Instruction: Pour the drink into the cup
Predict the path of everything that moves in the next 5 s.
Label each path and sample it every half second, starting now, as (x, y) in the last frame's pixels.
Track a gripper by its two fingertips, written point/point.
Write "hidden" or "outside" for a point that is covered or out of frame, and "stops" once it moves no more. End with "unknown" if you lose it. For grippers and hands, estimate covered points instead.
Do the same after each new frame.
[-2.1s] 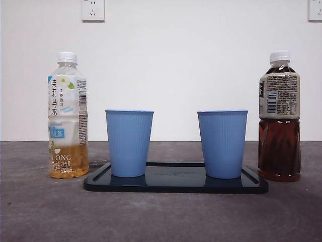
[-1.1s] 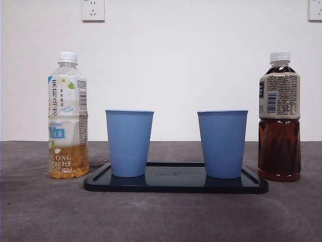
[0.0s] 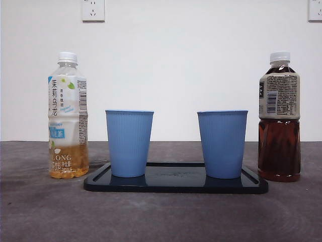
dark tea bottle: (279, 117) (279, 117) (279, 117) (279, 117) (282, 117) (295, 94) (307, 58) (301, 57) (291, 71) (288, 74) (286, 76)
right gripper: outside (288, 108)/(321, 118) (267, 115)/(303, 124) (259, 126)/(297, 133) (259, 126)/(295, 133) (276, 105)/(308, 107) (303, 76)/(319, 71) (313, 78)/(321, 69) (309, 90)/(319, 80) (307, 91)/(316, 81) (303, 93)/(312, 83)

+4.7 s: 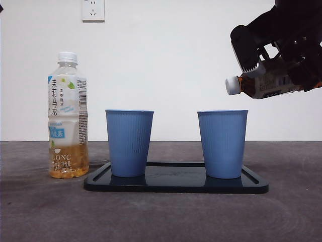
dark tea bottle: (287, 75) (284, 77) (285, 71) (284, 72) (274, 106) (275, 117) (278, 117) stops
left gripper: outside outside outside outside outside outside outside outside (61, 82)/(20, 103) (85, 127)/(45, 137) (87, 136)/(51, 142)
right gripper: (306, 91)/(315, 81) (301, 94)/(311, 84) (283, 86)/(304, 80) (264, 85)/(296, 83) (255, 116)/(287, 115) (252, 129)/(288, 128) (253, 130)/(294, 128) (262, 108)/(304, 114) (274, 68)/(317, 86) (294, 23)/(321, 44) (297, 16)/(321, 38)

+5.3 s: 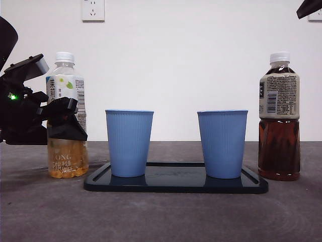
jasmine oolong tea bottle with white label: (66, 116) (50, 109) (39, 62) (46, 73) (60, 79) (63, 77) (61, 75) (62, 70) (62, 53) (61, 82) (70, 114)
left gripper: (86, 138)/(53, 143) (63, 135)/(31, 132) (29, 92)/(5, 81) (25, 98)/(10, 87) (35, 98)/(26, 89) (40, 94)/(32, 86) (35, 91)/(28, 83) (42, 89)/(31, 82) (73, 79)/(42, 75) (81, 107)/(49, 110) (88, 137)/(56, 140)
right gripper: (298, 16)/(321, 37) (298, 17)/(321, 38) (303, 28)/(321, 49) (305, 34)/(321, 55) (301, 26)/(321, 47) (301, 25)/(321, 46) (300, 25)/(321, 46) (300, 25)/(321, 46) (301, 25)/(321, 46) (301, 27)/(321, 48) (304, 33)/(321, 54)

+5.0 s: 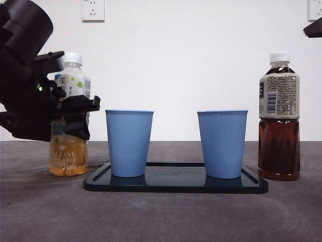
left gripper: (88, 138)/(56, 141) (90, 139)/(58, 141) (86, 145)/(42, 148) (53, 121)/(10, 125) (13, 77)/(0, 90) outside outside outside outside outside outside
right gripper: (304, 33)/(321, 54) (305, 34)/(321, 55) (307, 36)/(321, 58) (306, 34)/(321, 62) (299, 14)/(321, 55) outside outside outside outside outside outside

